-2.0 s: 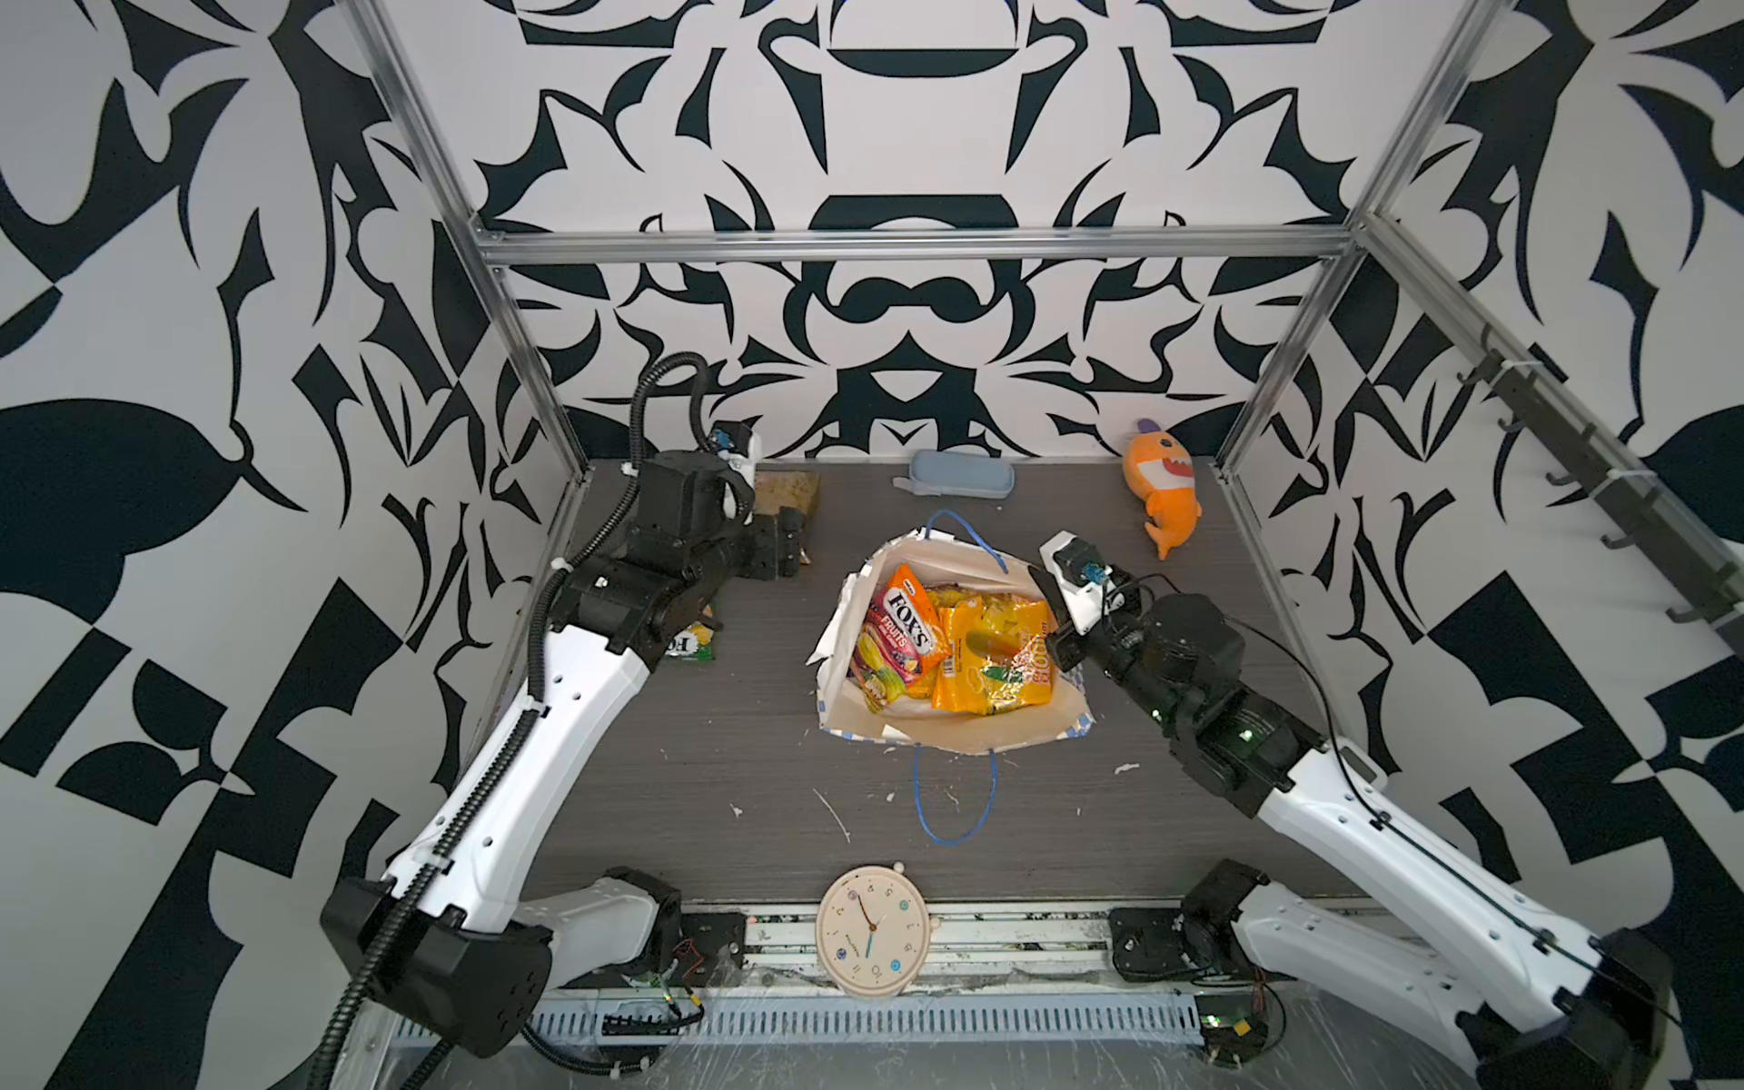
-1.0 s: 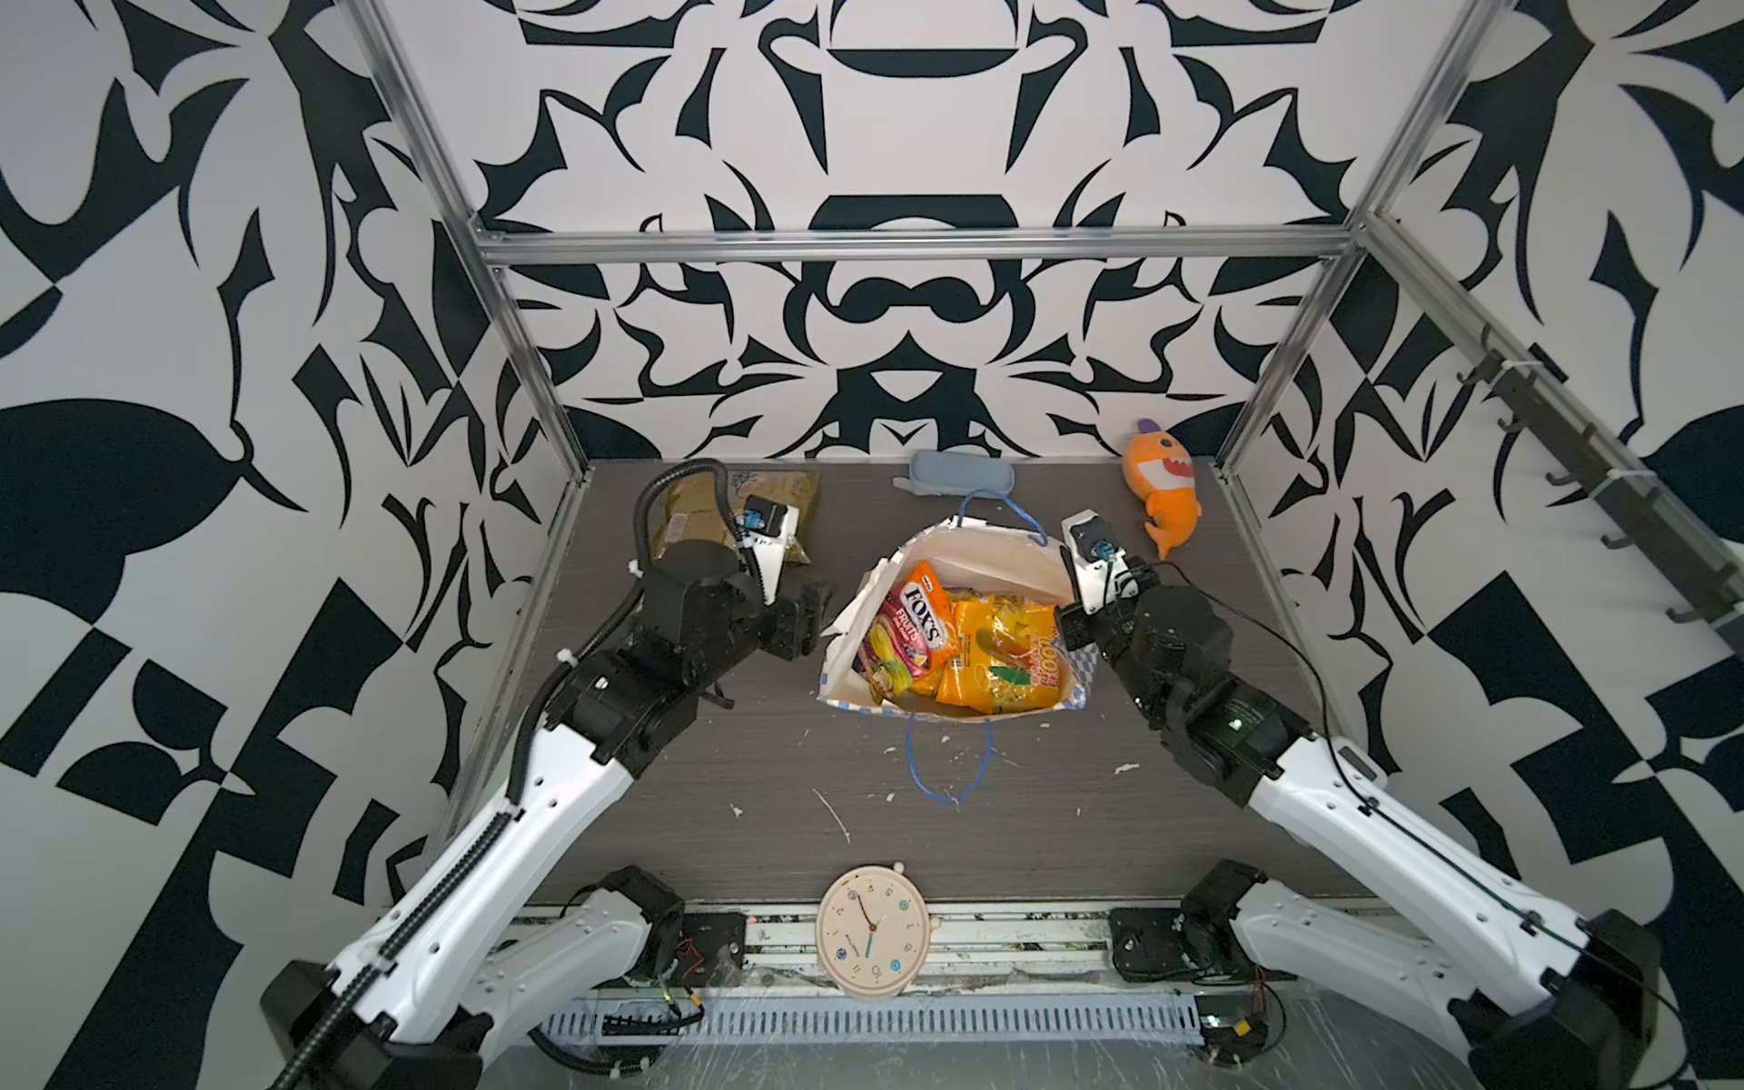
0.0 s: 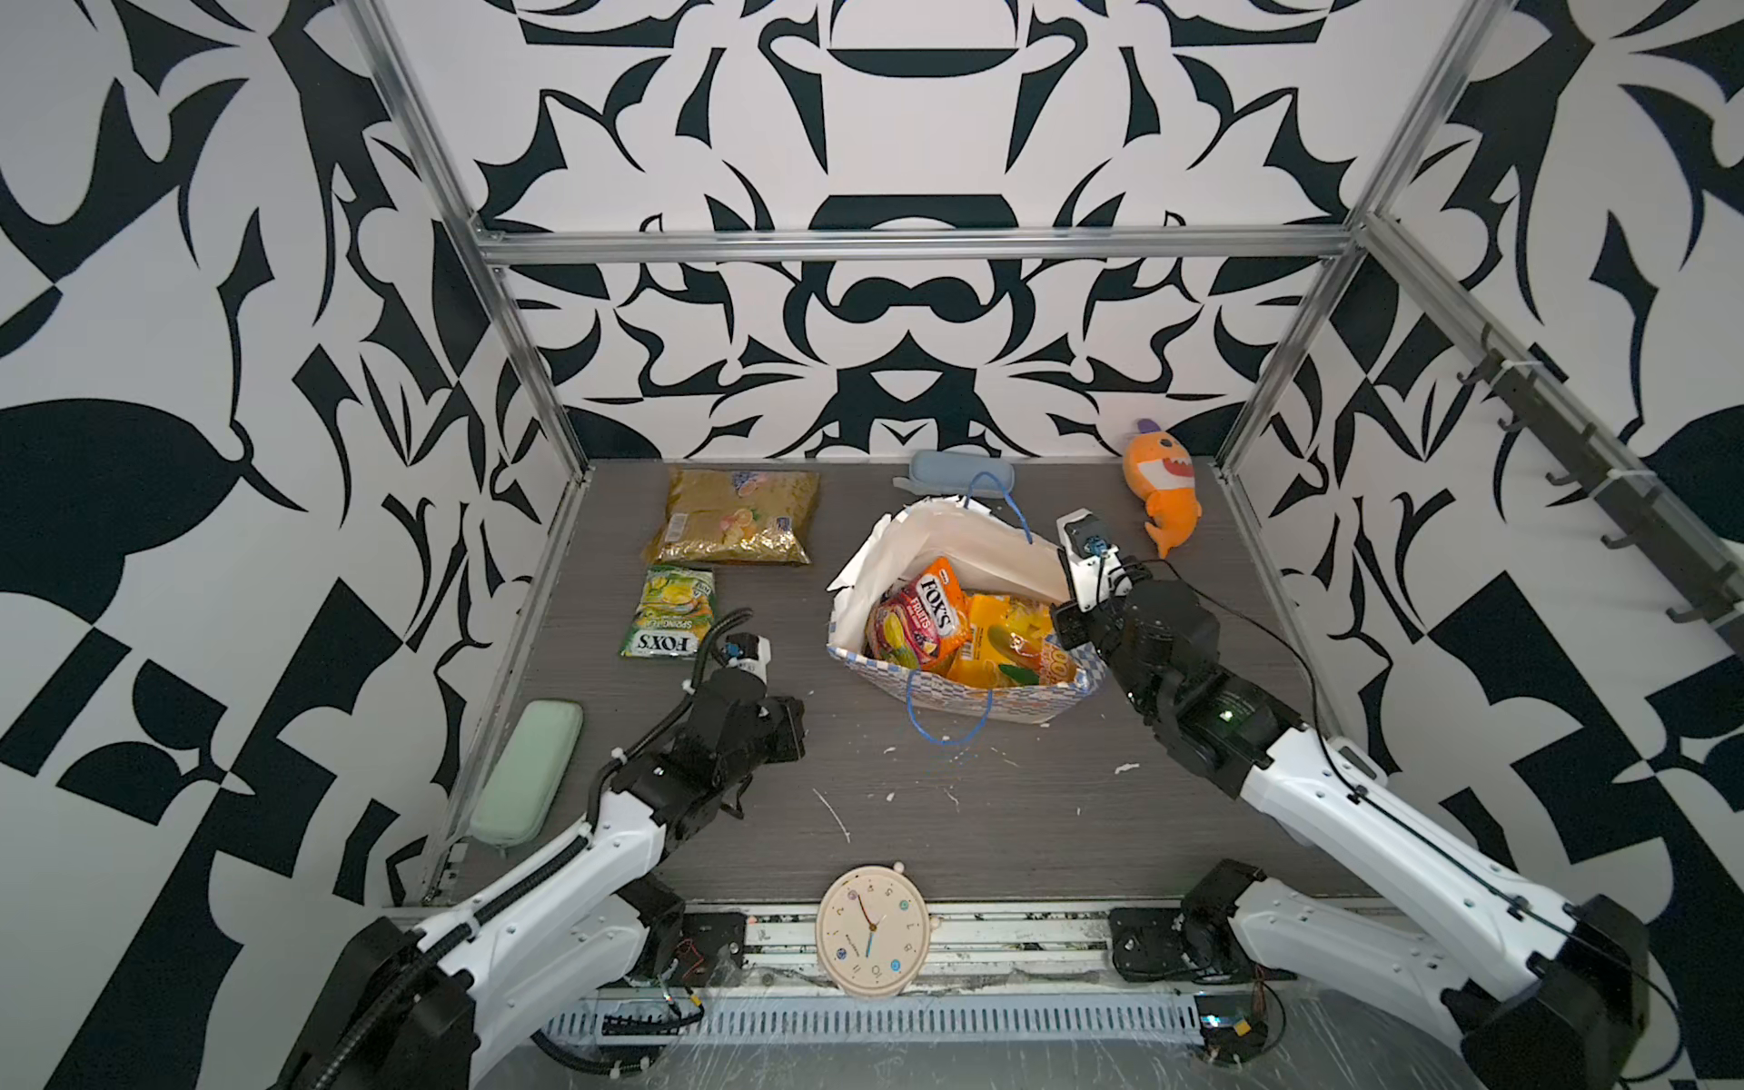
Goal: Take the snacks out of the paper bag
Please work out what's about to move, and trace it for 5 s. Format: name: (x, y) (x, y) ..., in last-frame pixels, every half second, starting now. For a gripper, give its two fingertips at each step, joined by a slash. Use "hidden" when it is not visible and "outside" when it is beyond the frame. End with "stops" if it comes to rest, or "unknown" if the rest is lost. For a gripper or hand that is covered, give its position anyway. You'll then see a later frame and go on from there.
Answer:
checkered paper bag: (965, 616) (965, 613) (967, 608) (976, 596) (989, 589) stops
orange Fox's candy packet: (921, 619) (921, 619) (932, 608) (957, 596) (967, 591) stops
left gripper: (804, 747)/(801, 717) (842, 766)/(850, 730) (880, 752)/(891, 714) (901, 718)/(911, 678) (839, 692)/(850, 629) (801, 654)/(801, 594) (864, 586)/(891, 523) (867, 602)/(897, 545) (867, 610)/(897, 553) (867, 610)/(897, 553) (848, 615)/(871, 556)
right gripper: (1055, 621)/(1065, 629) (1049, 616)/(1060, 624) (1052, 616)/(1063, 624) (1054, 613)/(1065, 621) (1044, 605)/(1055, 613) (1065, 531)/(1074, 599) (1120, 485)/(1125, 518) (1098, 507)/(1104, 534) (1101, 499)/(1112, 526) (1079, 528)/(1090, 548) (1043, 541)/(1052, 558)

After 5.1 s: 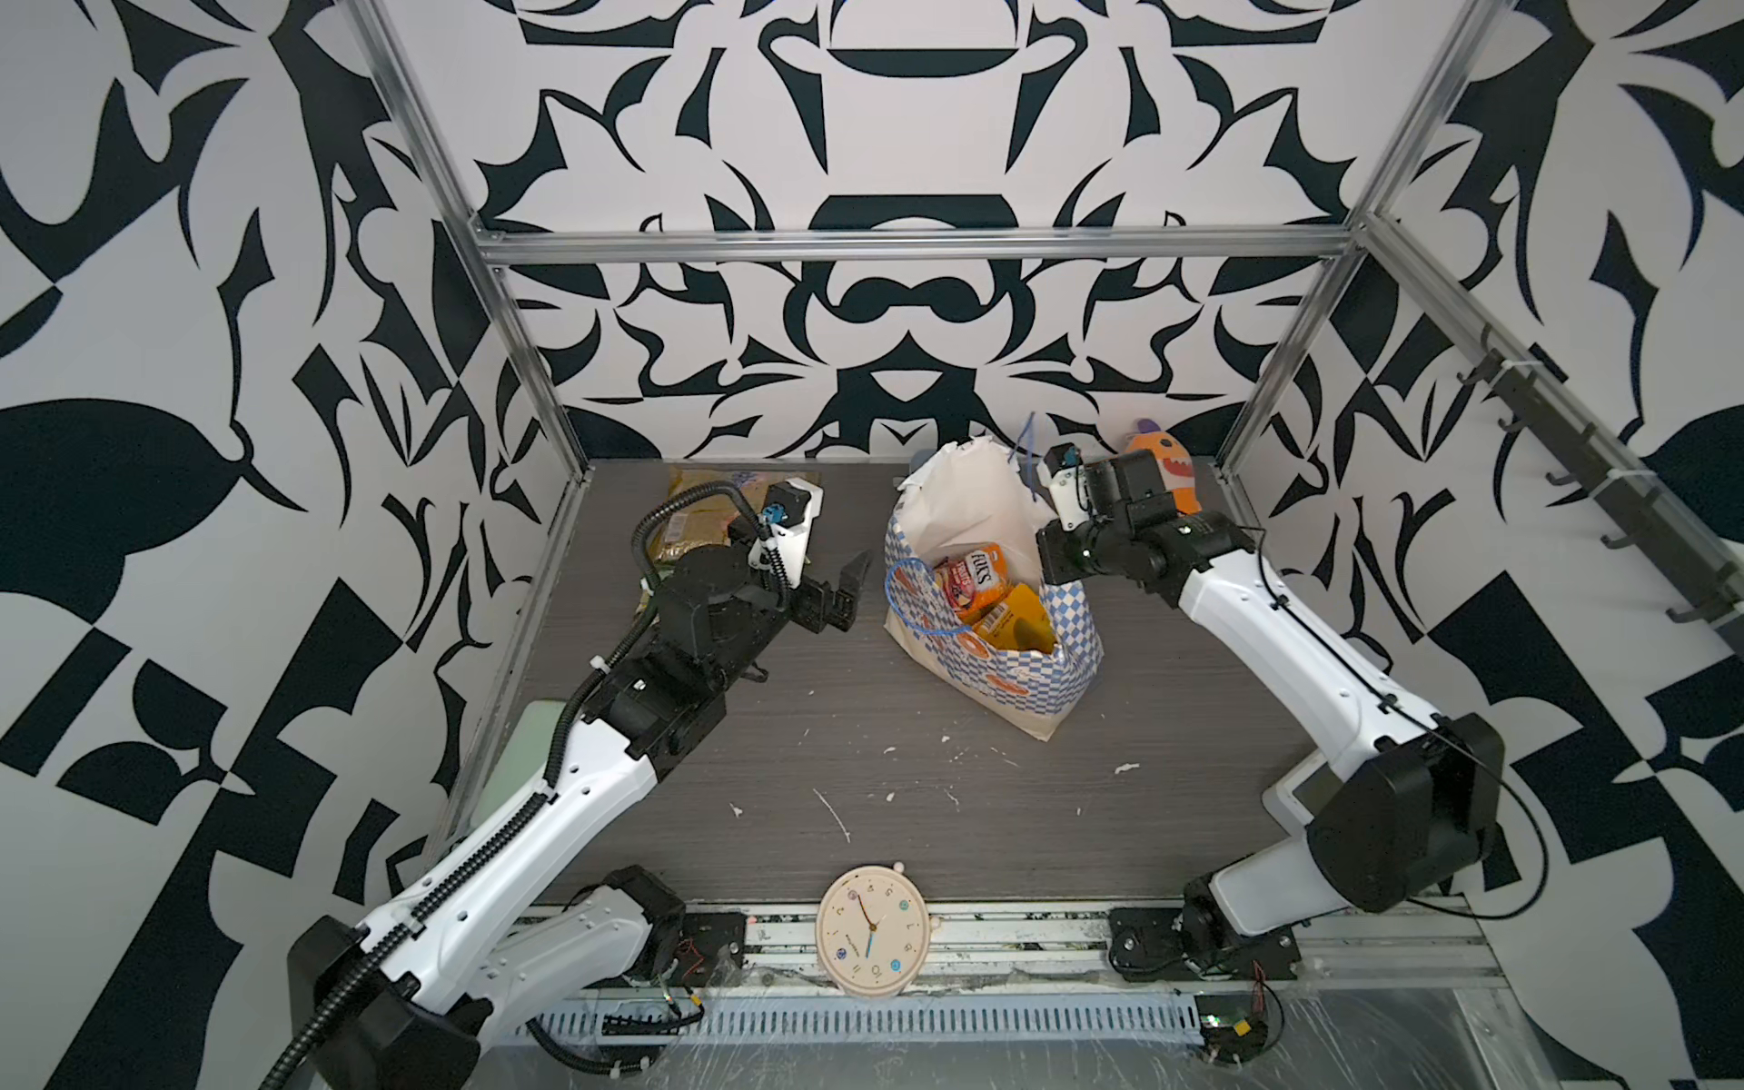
checkered paper bag: (992, 589) (940, 616) (913, 650) (911, 668) (910, 683) (910, 686) (908, 677) (913, 666) (923, 652) (933, 640) (940, 632)
orange Fox's candy packet: (970, 589) (905, 613) (881, 639) (882, 645) (883, 652) (883, 656) (885, 653) (882, 636) (874, 606) (869, 571) (861, 525)
yellow snack packet: (1016, 627) (967, 668) (956, 687) (945, 692) (936, 697) (935, 701) (935, 704) (935, 701) (935, 692) (940, 682) (952, 672)
yellow snack packet: (997, 624) (943, 657) (929, 676) (921, 681) (916, 686) (916, 690) (916, 691) (916, 687) (916, 678) (919, 670) (927, 661)
left gripper: (845, 616)/(867, 556) (812, 605)/(828, 537) (803, 616)/(824, 559) (841, 665)/(864, 619) (885, 688)/(904, 650) (915, 687)/(929, 656) (910, 672)/(923, 649) (899, 656)/(911, 638) (882, 639)/(892, 624) (868, 615)/(876, 601) (852, 577)/(860, 564)
right gripper: (1038, 542)/(1046, 559) (992, 599)/(1003, 610) (982, 657)/(993, 666) (978, 687)/(989, 695) (978, 695)/(988, 703) (981, 694)/(992, 703) (979, 691)/(990, 699) (982, 680)/(993, 688) (990, 662)/(1001, 670) (1001, 644)/(1012, 653) (1017, 629)/(1028, 637)

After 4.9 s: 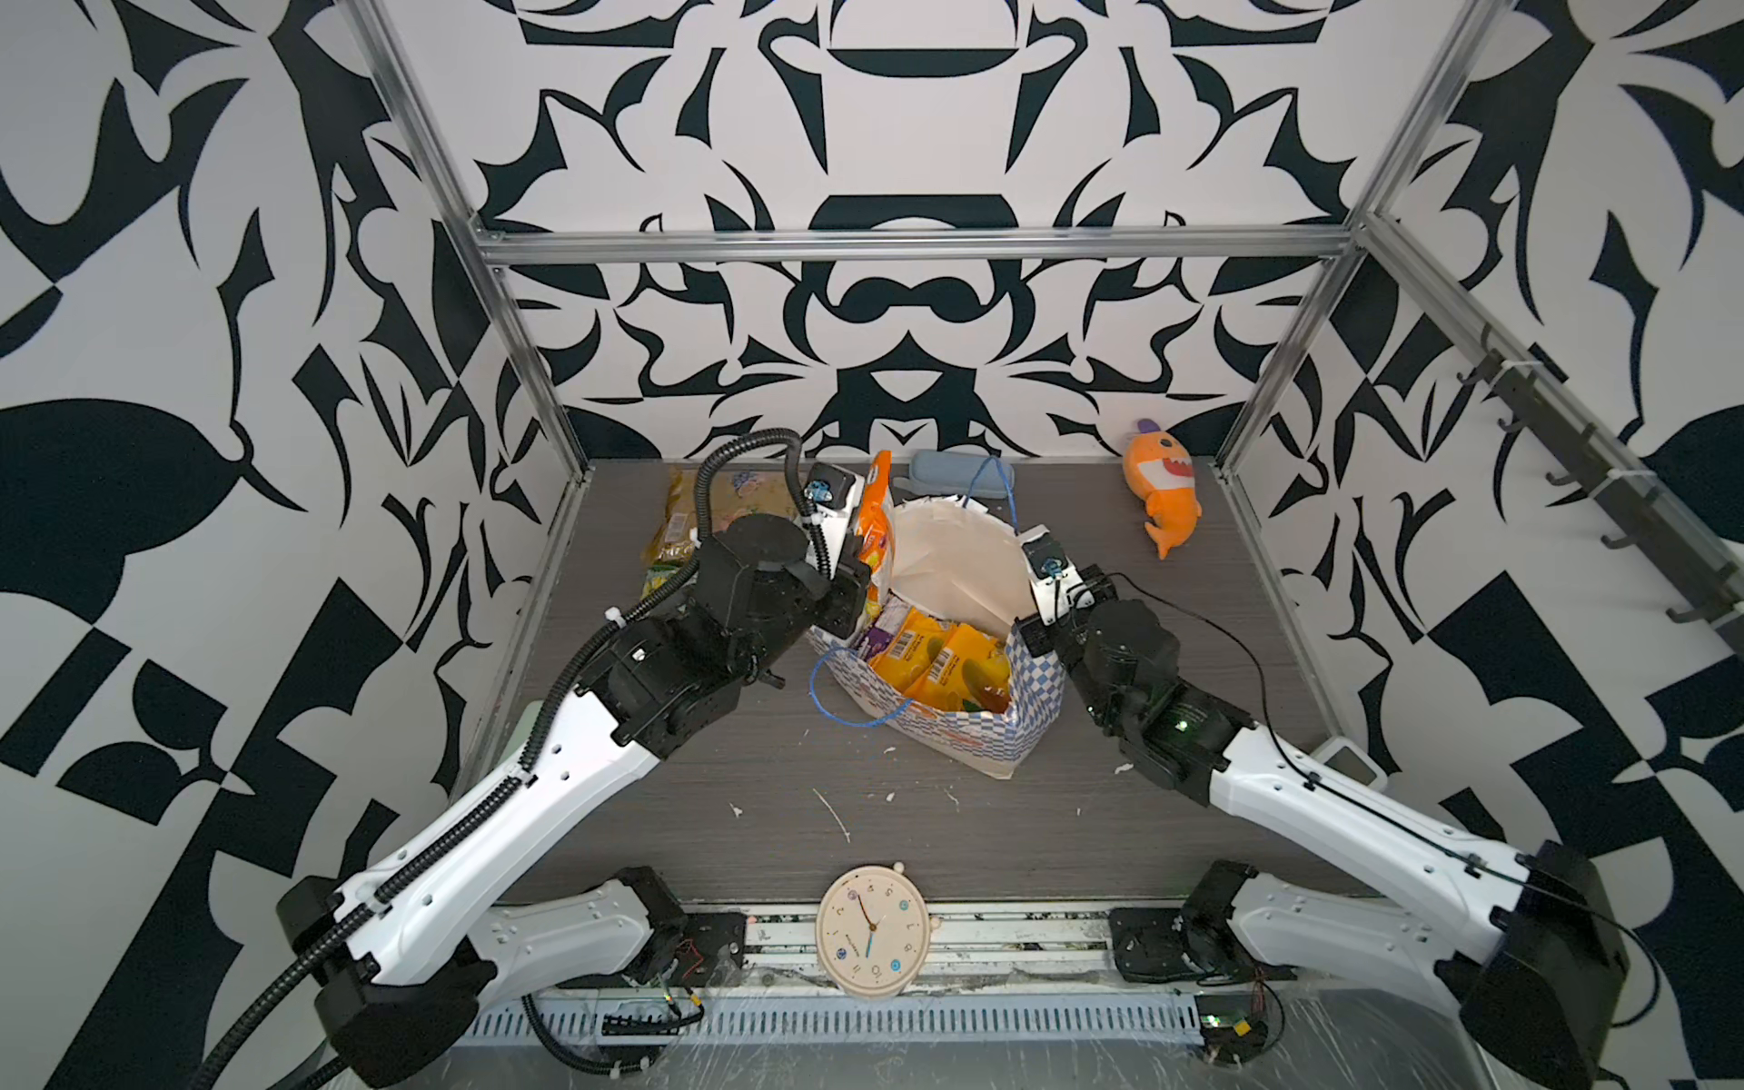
orange Fox's candy packet: (869, 534) (809, 466) hidden (719, 610) (733, 621) (743, 623) (761, 628) (774, 630) stops
left gripper: (858, 583)/(867, 570) (807, 540)/(815, 526) (684, 559)/(689, 545) (719, 585)/(728, 576) (741, 597)/(752, 589) (755, 589)/(768, 585) (772, 584)/(787, 582) (782, 589)/(800, 587) (780, 602)/(803, 594) (774, 595)/(799, 589) (777, 572)/(804, 564)

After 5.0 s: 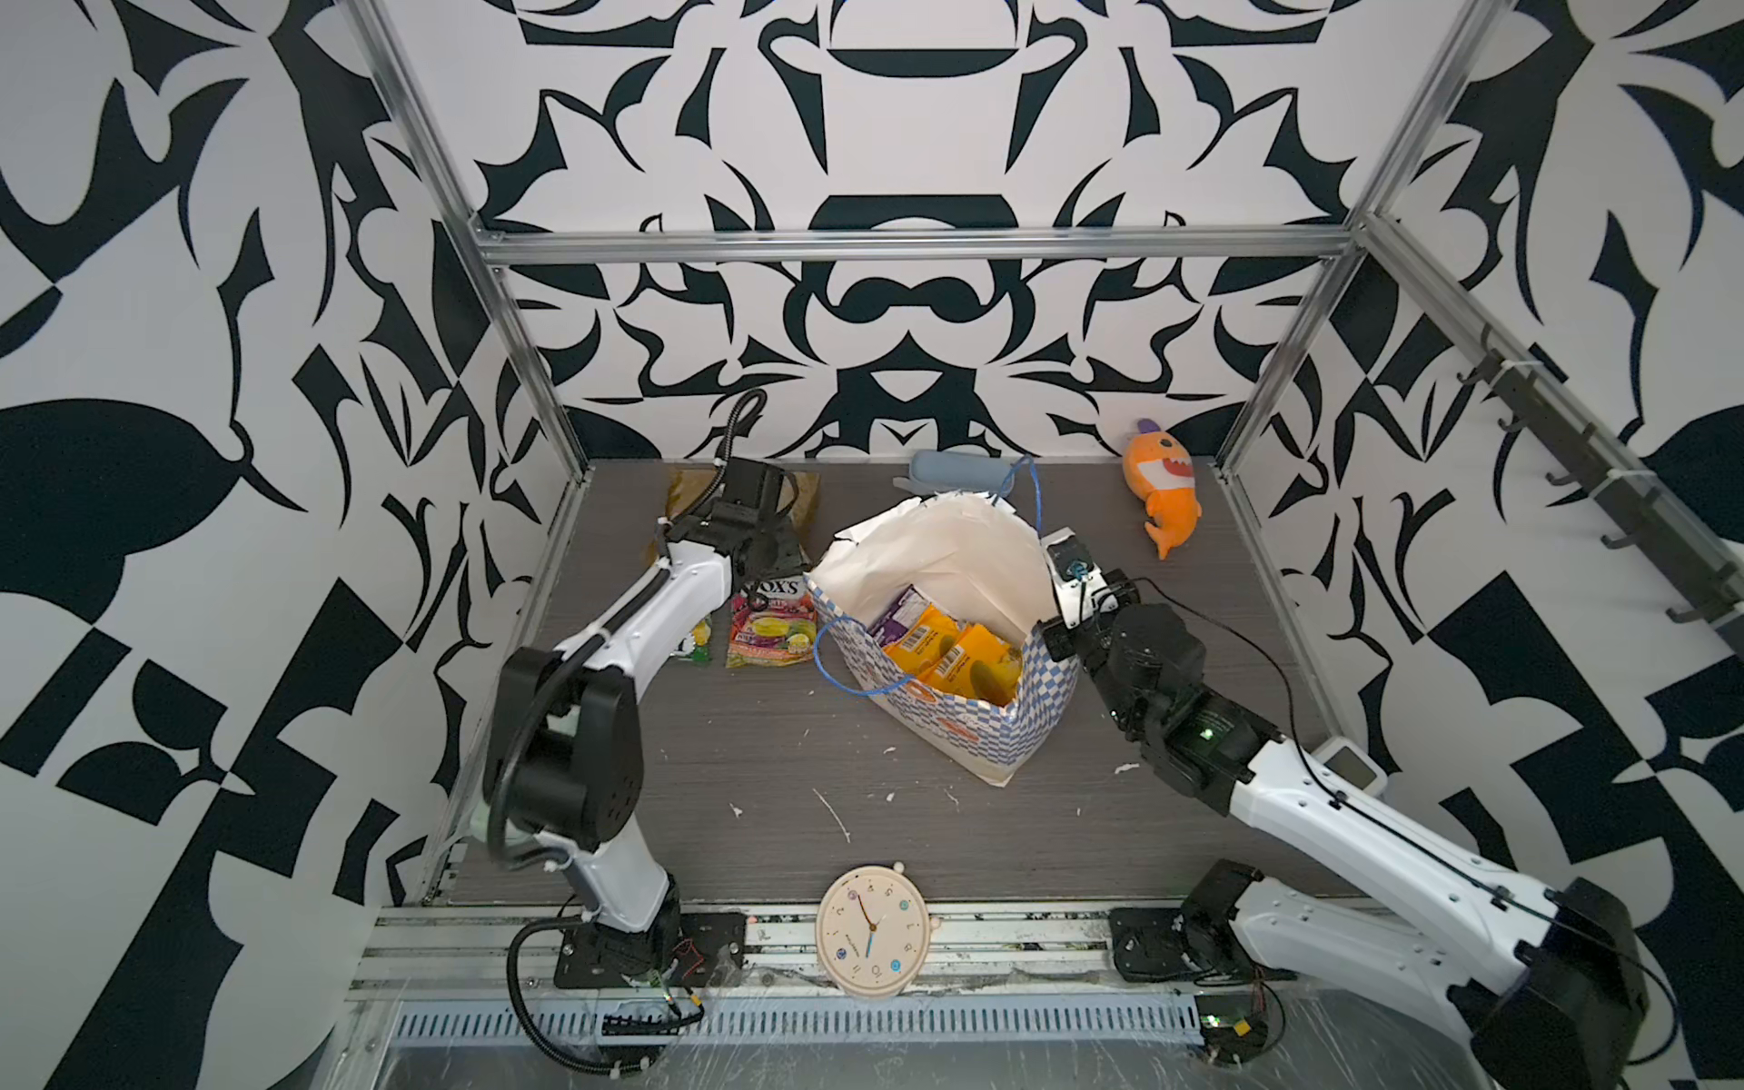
checkered paper bag: (948, 632) (951, 628) (951, 622) (971, 603) (977, 596) (953, 616) stops
yellow snack packet: (962, 668) (960, 663) (957, 660) (967, 636) (973, 628) (951, 652) (944, 661) (951, 659) stops
yellow snack packet: (935, 657) (935, 654) (933, 652) (948, 628) (954, 619) (929, 642) (919, 651) (926, 651) (937, 651) stops
purple snack packet: (910, 629) (912, 629) (913, 627) (936, 607) (946, 600) (915, 621) stops
left gripper: (777, 572)/(804, 564) (774, 661)/(779, 634) (839, 724)/(844, 690) (896, 714)/(901, 679) (891, 694)/(897, 649) (809, 693)/(809, 621) (803, 614)/(818, 536) (854, 543)/(876, 490) (891, 580)/(907, 564) stops
right gripper: (1041, 632)/(1052, 640) (1043, 621)/(1054, 629) (1037, 614)/(1048, 622) (1036, 600)/(1046, 609) (1038, 597)/(1049, 606) (1036, 613)/(1047, 621) (1036, 617)/(1046, 626) (1034, 567)/(1046, 588) (1030, 444)/(1044, 499) (1019, 530)/(1025, 569) (1021, 572)/(1028, 594)

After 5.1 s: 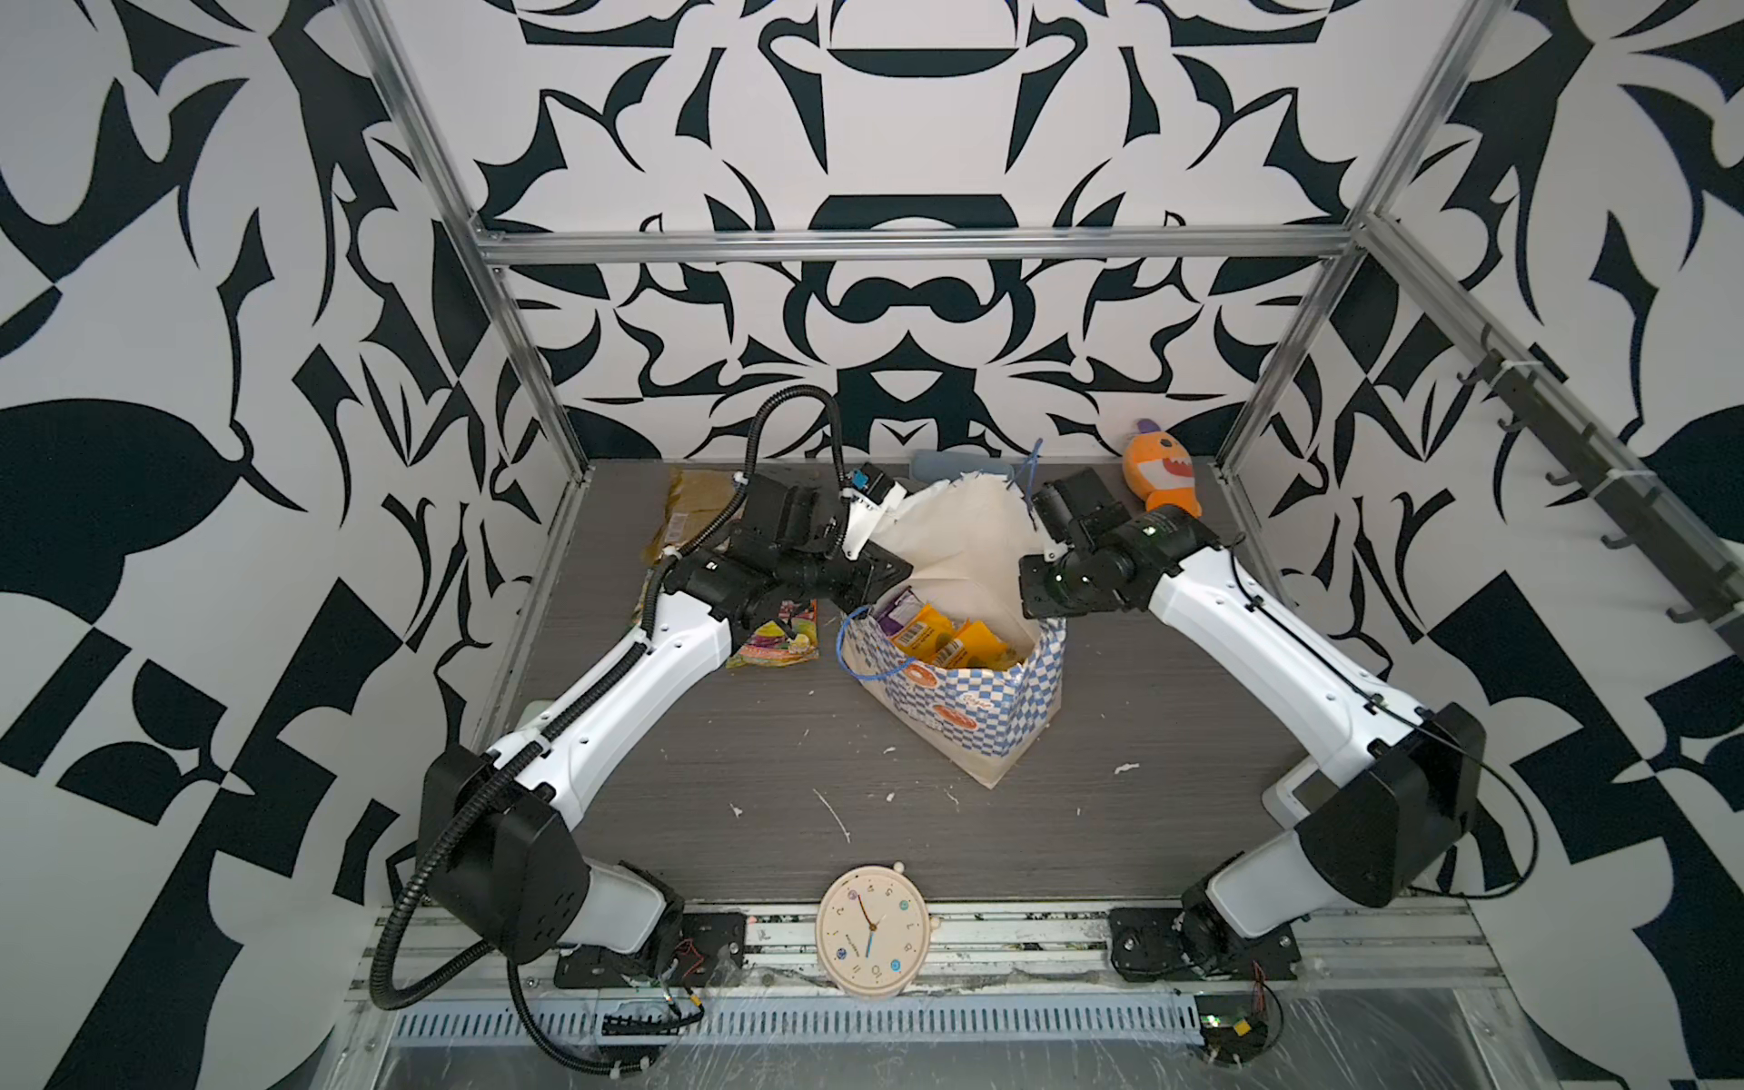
checkered paper bag: (954, 624) (961, 594) (953, 609) (935, 662) (935, 670) (943, 662) (956, 640) (964, 605) stops
yellow snack packet: (965, 657) (983, 635) (988, 636) (978, 657) (978, 662) (978, 665) (995, 638) (1000, 622) (983, 613) (964, 609) (923, 592)
yellow snack packet: (940, 649) (954, 628) (962, 629) (962, 646) (967, 649) (970, 651) (989, 627) (1004, 613) stops
left gripper: (897, 583)/(913, 567) (887, 548)/(904, 526) (897, 581)/(916, 556) (921, 665)/(943, 638) (948, 684)/(967, 659) (951, 673)/(967, 649) (981, 646)/(997, 621) (975, 623)/(988, 605) (947, 622)/(958, 605) (923, 619)/(934, 600) (869, 597)/(880, 579)
right gripper: (1022, 578)/(1030, 597) (1031, 537)/(1039, 555) (1028, 560)/(1037, 573) (1019, 629)/(1030, 638) (1014, 640)/(1025, 649) (1016, 638)/(1027, 646) (1027, 627)/(1038, 635) (1044, 619)/(1055, 627) stops

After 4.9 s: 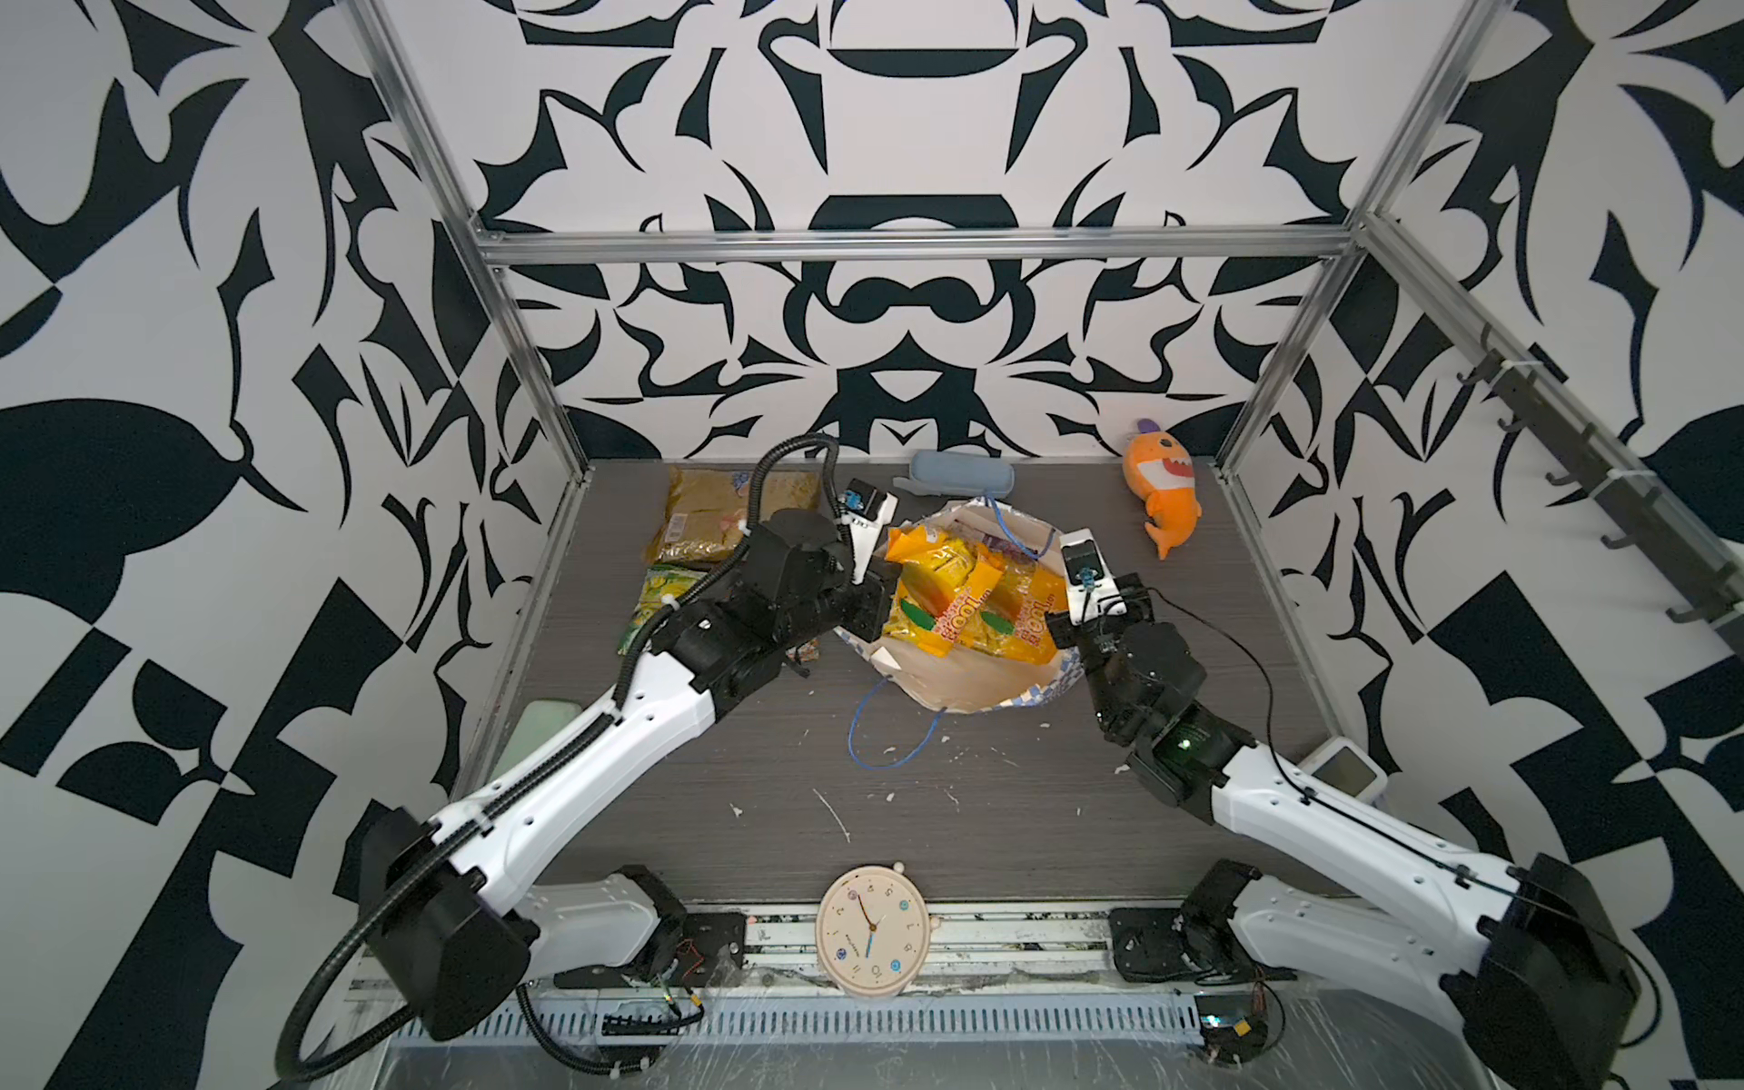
yellow snack packet: (940, 591) (859, 599) (804, 630) (780, 687) (760, 730) (757, 730) (753, 730) (752, 731) (748, 739) (736, 758) (736, 758)
left gripper: (886, 599)/(897, 580) (808, 597)/(819, 580) (757, 629)/(768, 612) (741, 670)/(754, 658) (728, 700)/(741, 692) (755, 683)/(776, 674) (783, 667)/(811, 656) (813, 673)/(846, 663) (809, 687)/(842, 679) (810, 699)/(844, 691) (839, 706)/(872, 698)

